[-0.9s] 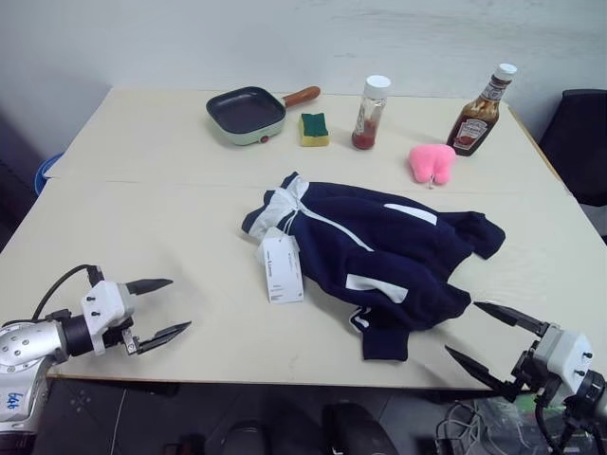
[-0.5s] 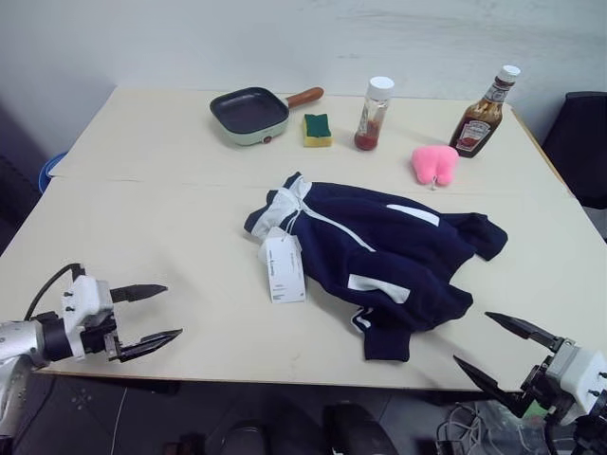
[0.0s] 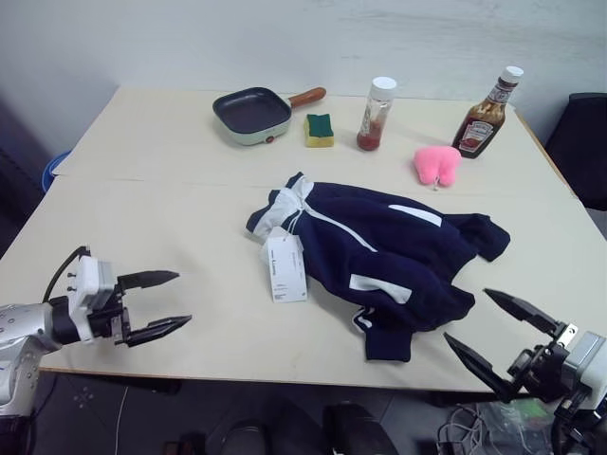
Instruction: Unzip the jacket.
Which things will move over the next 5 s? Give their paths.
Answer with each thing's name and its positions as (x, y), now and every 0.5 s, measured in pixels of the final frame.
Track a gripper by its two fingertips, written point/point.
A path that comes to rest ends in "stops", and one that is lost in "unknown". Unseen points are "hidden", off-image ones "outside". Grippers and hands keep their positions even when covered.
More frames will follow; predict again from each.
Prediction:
navy zip jacket: (377, 254) (379, 253) (380, 254) (374, 257) (336, 285) (331, 309) stops
white paper zipper tag: (285, 269) (285, 269) (280, 277) (269, 296) (241, 363) (233, 388) (231, 392) (231, 392) (242, 379) (260, 357) (273, 340)
left gripper: (180, 275)/(193, 318) (245, 215)/(257, 255) (266, 214)/(273, 238) (250, 254)/(253, 258) (202, 325)/(206, 330) (175, 345)/(181, 371) (196, 299)/(193, 349) (243, 283)/(232, 339) (272, 280)/(260, 323) (295, 275)/(290, 301) (304, 270)/(304, 288)
right gripper: (483, 289)/(443, 333) (414, 279)/(384, 314) (391, 279)/(374, 299) (395, 286)/(392, 291) (384, 328)/(383, 335) (404, 365)/(400, 414) (375, 322)/(377, 382) (413, 317)/(403, 375) (419, 317)/(404, 367) (411, 319)/(395, 361) (390, 309)/(375, 347)

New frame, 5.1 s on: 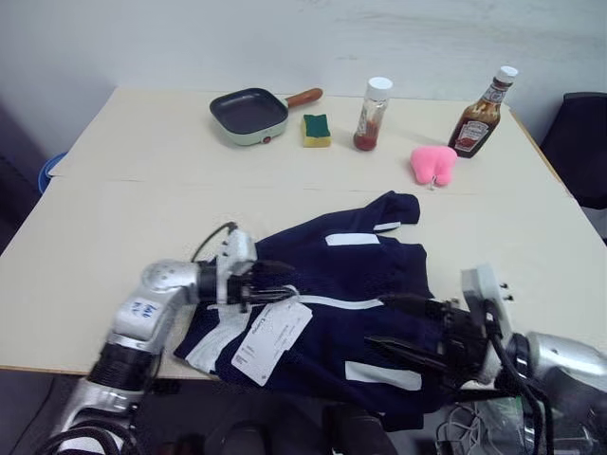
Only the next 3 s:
white paper zipper tag: (272, 341) (272, 339) (264, 342) (274, 324) (311, 293) (432, 302) (555, 298)
left gripper: (295, 268)/(296, 293) (251, 276)/(245, 323) (257, 282)/(247, 327) (258, 281)/(248, 325) (258, 281)/(250, 323) (257, 285)/(251, 324) (256, 287)/(252, 324)
right gripper: (376, 299)/(362, 338) (312, 300)/(295, 321) (289, 306)/(267, 329) (280, 311)/(272, 321) (308, 289)/(307, 292) (429, 284)/(428, 287) (555, 271)/(554, 275)

